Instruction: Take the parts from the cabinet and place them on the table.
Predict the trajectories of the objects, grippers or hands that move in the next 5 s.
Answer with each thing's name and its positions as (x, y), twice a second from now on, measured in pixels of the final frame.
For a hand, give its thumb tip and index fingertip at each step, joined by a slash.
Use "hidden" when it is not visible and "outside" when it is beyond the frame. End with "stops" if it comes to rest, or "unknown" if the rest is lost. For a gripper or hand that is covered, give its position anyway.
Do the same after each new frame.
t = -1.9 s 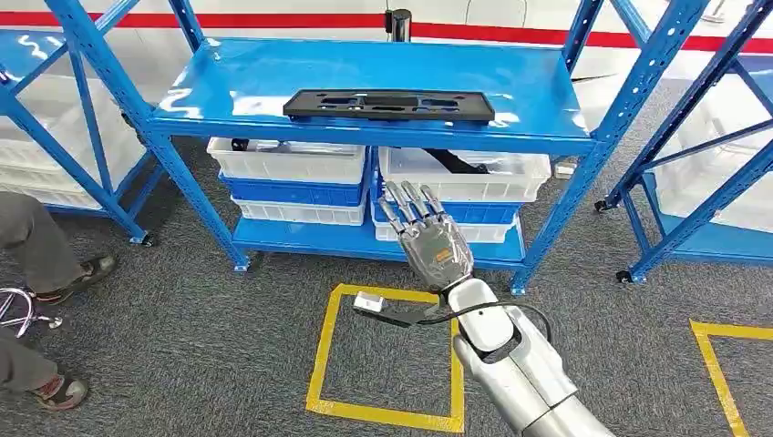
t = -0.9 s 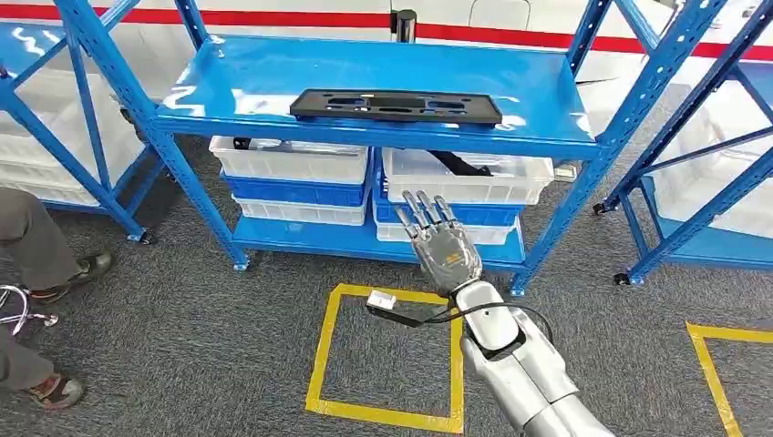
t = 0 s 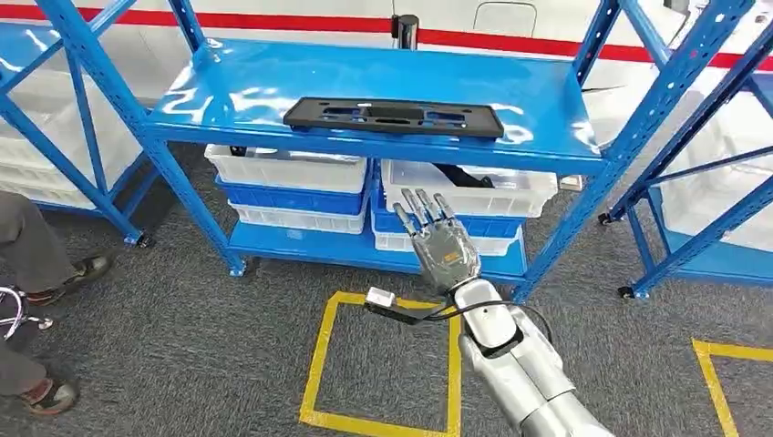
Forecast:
black license plate holder: (394, 117) (385, 125) (398, 134) (397, 146) (400, 159) (410, 171) (415, 186) (408, 200) (407, 212) (415, 216) (421, 216)
right robot hand: (418, 240)/(395, 204) (420, 239)/(398, 204) (421, 235)/(399, 200) (418, 228)/(394, 193) (419, 224)/(395, 189) (423, 222)/(400, 186) (423, 220)/(401, 183) (421, 220)/(398, 183) (423, 225)/(403, 191) (429, 231)/(414, 209) (431, 232)/(419, 216)

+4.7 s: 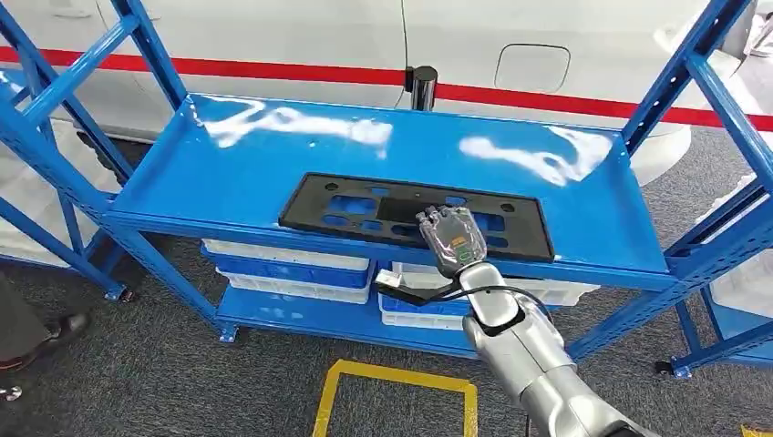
black license plate holder: (417, 216) (423, 216) (422, 215) (421, 205) (450, 182) (461, 169) (469, 170) (460, 168) (460, 167) (460, 168) (465, 173)
right robot hand: (431, 233)/(419, 217) (431, 232)/(419, 216) (432, 231)/(420, 214) (440, 223)/(427, 206) (483, 211)/(471, 188) (502, 204)/(492, 179) (507, 204)/(495, 179) (501, 200)/(489, 174) stops

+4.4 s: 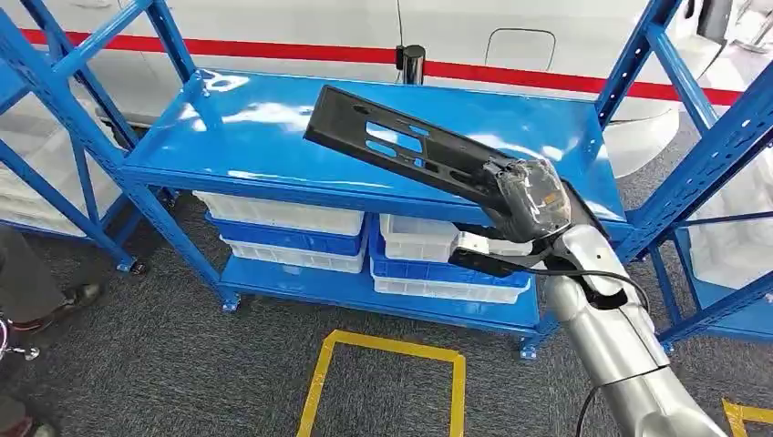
black license plate holder: (459, 167) (464, 172) (468, 178) (474, 178) (482, 169) (490, 161) (504, 165) (525, 165) (532, 166) stops
right robot hand: (496, 196)/(486, 169) (501, 200)/(489, 173) (505, 204)/(493, 176) (510, 205)/(498, 177) (518, 201)/(506, 173) (526, 196)/(514, 169) (539, 201)/(527, 173) (561, 202)/(550, 174) (567, 207)/(557, 179) stops

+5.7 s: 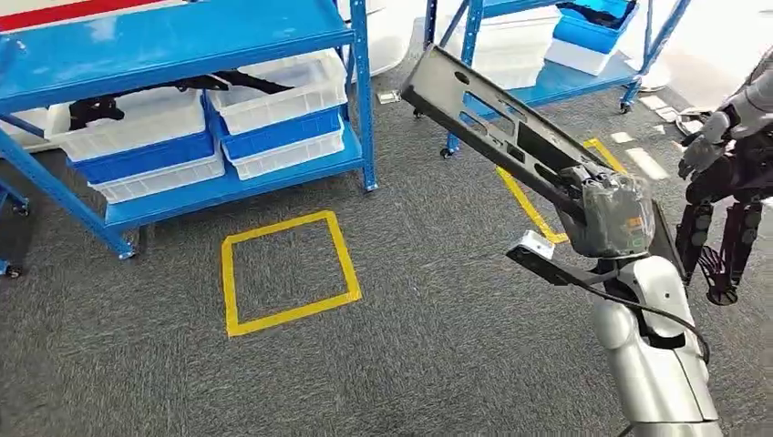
black license plate holder: (545, 163) (539, 168) (536, 167) (541, 176) (552, 183) (552, 192) (552, 198) (551, 203) (550, 205) (561, 200) (584, 190)
right robot hand: (579, 203)/(568, 175) (575, 210)/(564, 183) (574, 210)/(564, 182) (580, 226)/(570, 197) (592, 237)/(584, 209) (591, 248)/(584, 221) (589, 253)/(582, 227) (588, 257)/(581, 231) (586, 257)/(579, 231) (595, 249)/(588, 223) (612, 234)/(605, 209)

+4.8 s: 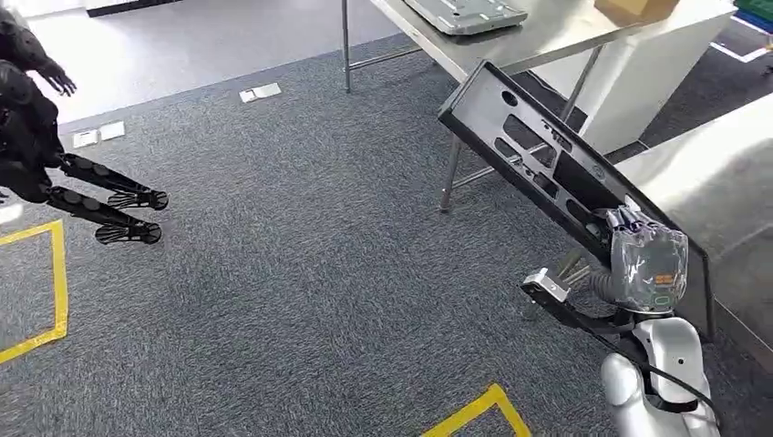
black license plate holder: (581, 194) (589, 182) (605, 183) (602, 178) (611, 187) (610, 190) (607, 191) (601, 192) (594, 193) (589, 183) (582, 182)
right robot hand: (610, 243)/(604, 217) (615, 222)/(608, 196) (628, 220)/(621, 193) (625, 216)/(618, 188) (632, 224)/(625, 196) (630, 225)/(622, 198) (624, 224)/(617, 197) (617, 223)/(610, 197) (610, 223)/(603, 197) (606, 215)/(599, 188) (600, 214)/(593, 187)

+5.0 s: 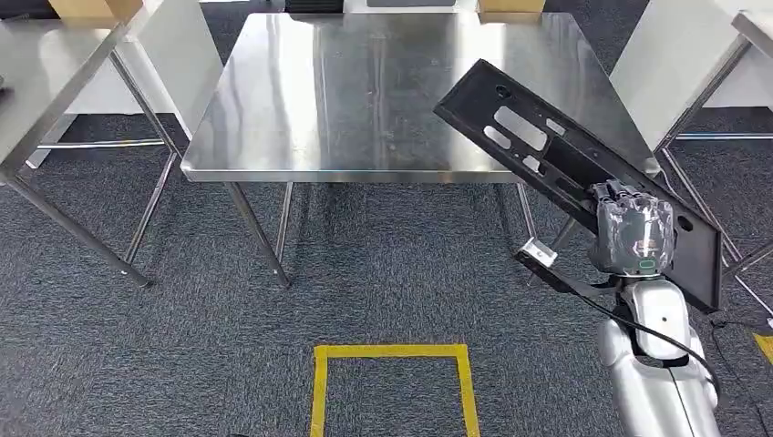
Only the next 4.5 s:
black license plate holder: (582, 182) (592, 197) (592, 208) (591, 202) (586, 193) (566, 182) (541, 202) (529, 200) (506, 179) (473, 163)
right robot hand: (600, 214)/(593, 187) (609, 228)/(601, 201) (606, 238)/(598, 212) (606, 233)/(598, 208) (600, 223)/(592, 198) (582, 211)/(574, 186) (554, 226)/(546, 203) (541, 225)/(533, 202) (519, 199)/(511, 177) (486, 177)/(476, 158)

